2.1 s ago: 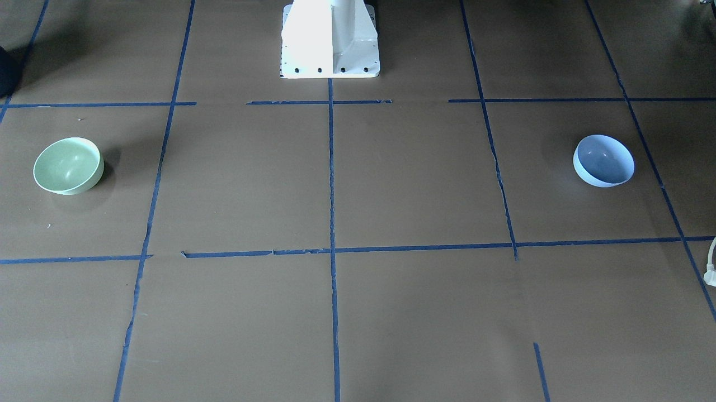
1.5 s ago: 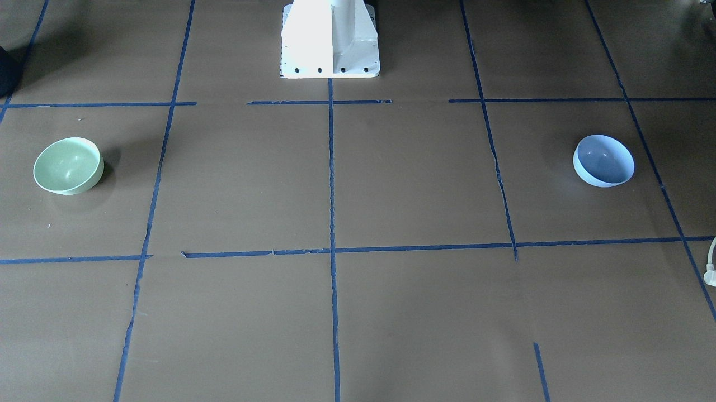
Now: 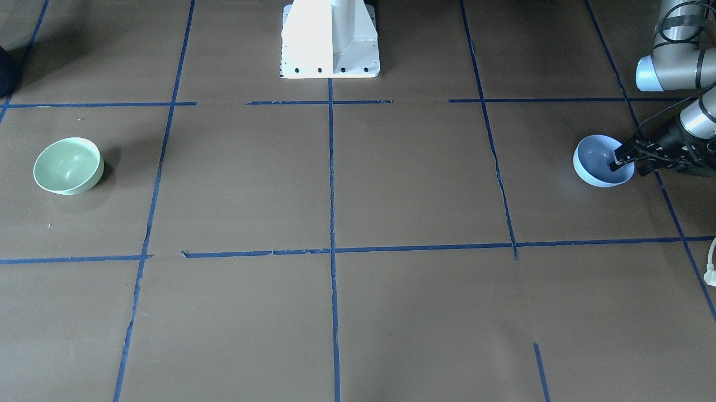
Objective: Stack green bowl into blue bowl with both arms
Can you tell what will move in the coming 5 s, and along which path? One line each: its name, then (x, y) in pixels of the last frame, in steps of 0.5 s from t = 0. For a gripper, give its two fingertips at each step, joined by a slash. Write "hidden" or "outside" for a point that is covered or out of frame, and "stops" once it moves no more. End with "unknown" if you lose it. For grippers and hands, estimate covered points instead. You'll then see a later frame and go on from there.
blue bowl: (603, 161) (589, 167) (531, 172) (444, 176) (356, 180) (338, 178) stops
robot's left gripper: (639, 176)/(610, 171) (610, 182)/(606, 181) (576, 191)/(575, 191) (464, 208)/(463, 208) (369, 193)/(367, 193) (358, 187)/(357, 187) (358, 186)/(354, 185) (387, 185)/(356, 182) (490, 181)/(448, 173) (678, 170)/(630, 157) outside/(707, 115)
robot's right gripper: outside outside outside outside outside outside outside outside outside (3, 147)/outside (38, 151)/outside

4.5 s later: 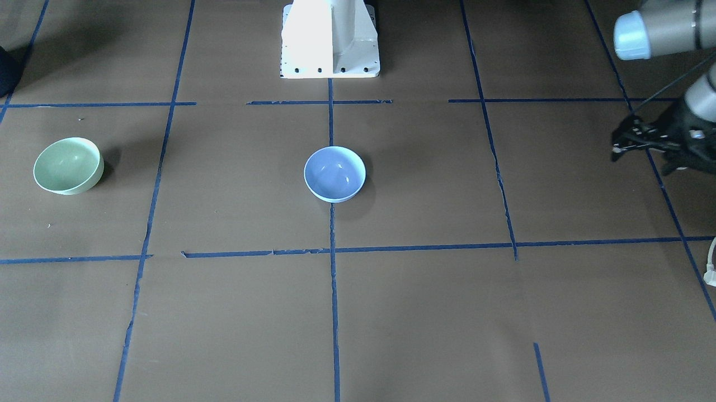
green bowl: (68, 166) (68, 166) (68, 166) (68, 166) (70, 166) (91, 165) (112, 163) (220, 166) (304, 158) (321, 163) (337, 169)
robot's left gripper: (660, 174)/(614, 161) outside/(706, 118) outside/(712, 109) stops
robot's right gripper: outside (37, 151)/outside (42, 154)/outside (45, 165)/(7, 169) (65, 165)/(28, 170) (59, 168)/(50, 169) (86, 167)/(84, 167) (187, 171)/(185, 171) (284, 151)/(282, 151) (310, 155)/(307, 154) (314, 162)/(310, 161)

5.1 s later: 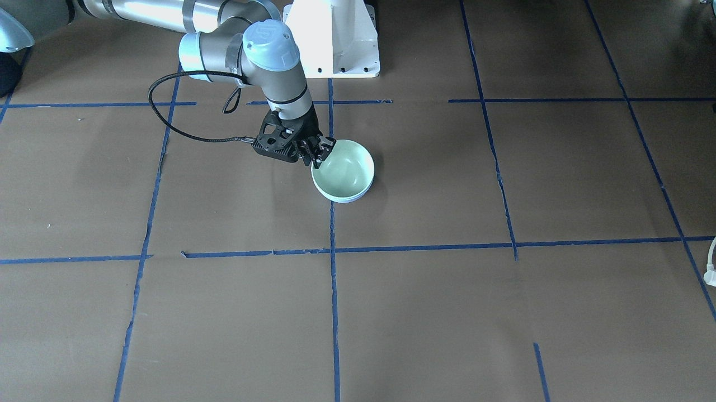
robot's right gripper: (315, 162)/(309, 160) (308, 151)/(275, 145) (202, 172)/(155, 170) outside outside outside stops

